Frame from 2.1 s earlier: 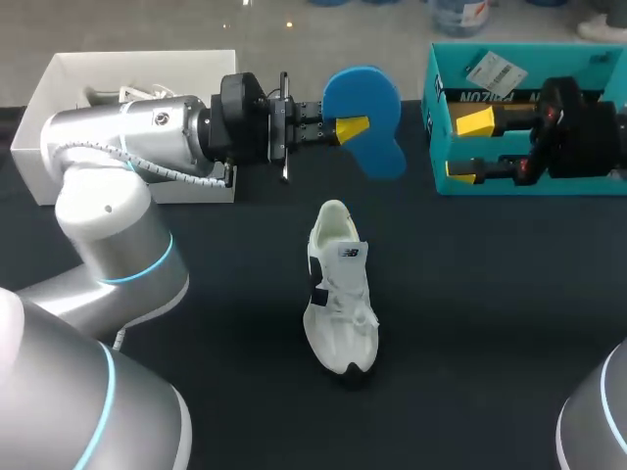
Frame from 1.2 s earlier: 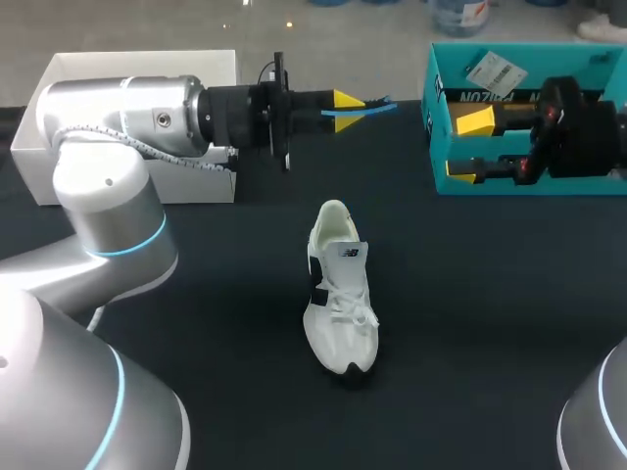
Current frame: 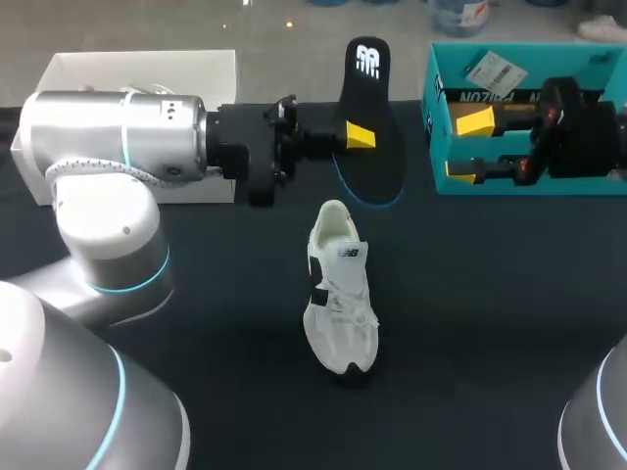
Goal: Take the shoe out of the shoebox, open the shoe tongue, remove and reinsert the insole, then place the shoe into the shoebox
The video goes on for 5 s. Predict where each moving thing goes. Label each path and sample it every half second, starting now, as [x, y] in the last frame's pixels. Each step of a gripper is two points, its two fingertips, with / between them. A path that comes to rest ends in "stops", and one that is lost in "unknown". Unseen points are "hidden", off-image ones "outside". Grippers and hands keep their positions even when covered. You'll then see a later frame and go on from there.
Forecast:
black and blue insole: [368, 127] [382, 133] [393, 135] [400, 132] [405, 130] [405, 129] [409, 124] [413, 118] [402, 102] [385, 81] [370, 71]
robot's left gripper: [374, 141]/[373, 144] [382, 143]/[381, 146] [404, 148]/[404, 151] [411, 144]/[410, 147] [409, 142]/[408, 145] [409, 146]/[408, 156] [379, 126]/[369, 165] [320, 117]/[311, 154] [264, 105]/[255, 140] [229, 102]/[220, 132] [212, 102]/[201, 130]
robot's right gripper: [457, 131]/[447, 167] [443, 131]/[435, 169] [425, 133]/[423, 151] [415, 136]/[413, 147] [412, 138]/[411, 147] [412, 142]/[412, 144] [423, 141]/[423, 143] [424, 134]/[424, 135] [411, 119]/[411, 120] [393, 99]/[394, 100] [377, 89]/[378, 90]

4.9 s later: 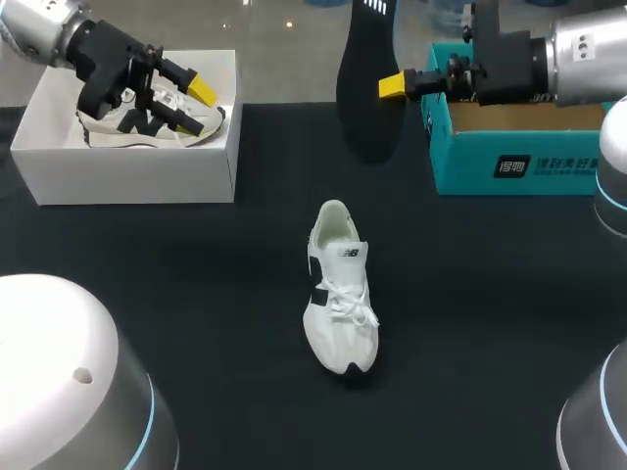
black and blue insole: [371, 71] [367, 67] [372, 66] [368, 79] [351, 100] [335, 120] [326, 139] [316, 165] [317, 156] stops
robot's right gripper: [380, 90]/[381, 91] [374, 84]/[375, 84] [380, 82]/[381, 82] [384, 100]/[384, 99] [354, 136]/[354, 136] [337, 151]/[337, 151] [332, 165]/[332, 165] [322, 191]/[322, 191] [323, 184]/[323, 184] [316, 175]/[316, 175] [317, 193]/[317, 193]

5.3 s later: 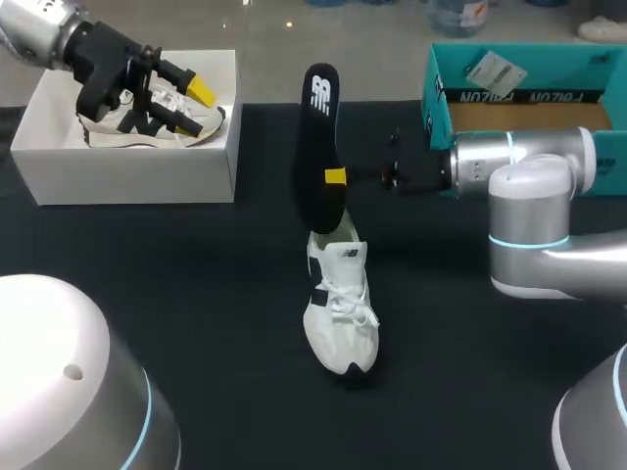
black and blue insole: [319, 153] [332, 166] [342, 173] [340, 154] [337, 149] [332, 157] [329, 176] [328, 197] [328, 206] [331, 200] [333, 193]
robot's right gripper: [325, 177]/[326, 177] [346, 185]/[347, 185] [349, 201]/[350, 200] [348, 176]/[348, 175] [343, 175]/[344, 174] [341, 180]/[341, 179] [334, 202]/[334, 202] [335, 219]/[335, 218] [333, 233]/[333, 233] [337, 220]/[337, 219] [341, 213]/[341, 212]

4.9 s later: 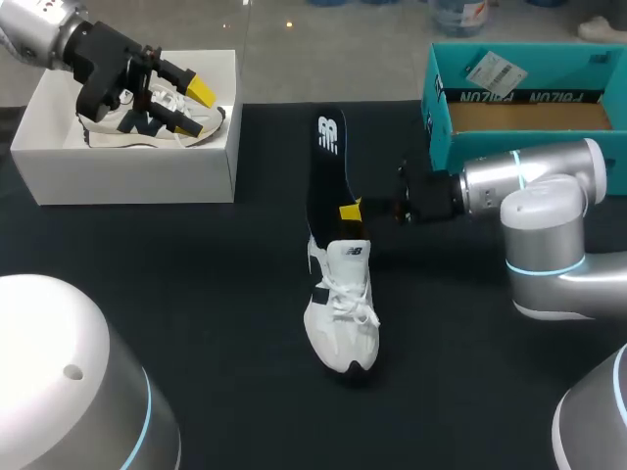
black and blue insole: [334, 192] [331, 200] [332, 209] [333, 218] [332, 219] [331, 218] [330, 229] [332, 234] [331, 238] [329, 245] [328, 250]
robot's right gripper: [341, 213]/[341, 212] [339, 223]/[339, 223] [337, 244]/[337, 244] [333, 235]/[336, 228] [334, 216]/[335, 213] [333, 222]/[333, 222] [328, 239]/[329, 239] [327, 231]/[329, 226] [325, 222]/[325, 222] [321, 232]/[321, 232] [318, 248]/[318, 248]

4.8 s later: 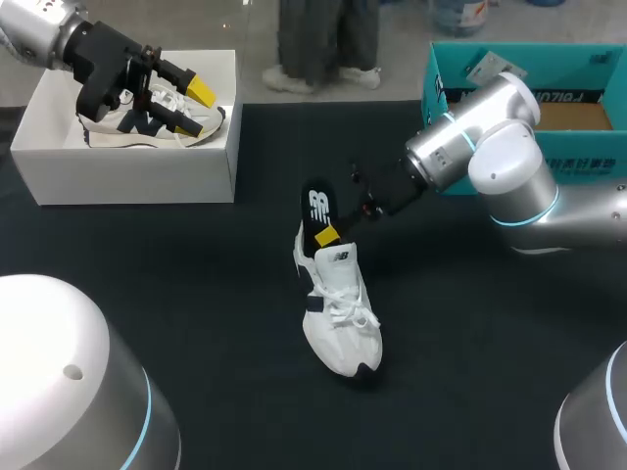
black and blue insole: [327, 250] [328, 251] [329, 252] [330, 263] [331, 264] [330, 267] [332, 276] [333, 277] [333, 281] stops
robot's right gripper: [318, 243]/[318, 242] [317, 244]/[318, 242] [317, 235]/[317, 234] [316, 251]/[316, 251] [316, 242]/[317, 237] [314, 238]/[314, 237] [312, 253]/[312, 252] [312, 237]/[313, 232] [312, 242]/[312, 241] [309, 248]/[309, 246] [306, 241]/[313, 233]

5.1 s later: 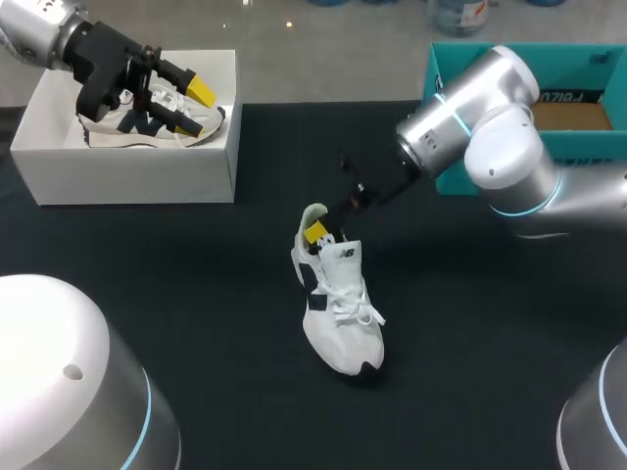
robot's right gripper: [307, 240]/[315, 231] [308, 228]/[318, 218] [305, 220]/[318, 211] [311, 213]/[328, 212] [324, 214]/[325, 214] [327, 222]/[327, 222] [320, 221]/[320, 221] [323, 228]/[323, 228] [315, 242]/[315, 242] [318, 254]/[318, 254] [316, 245]/[316, 245]

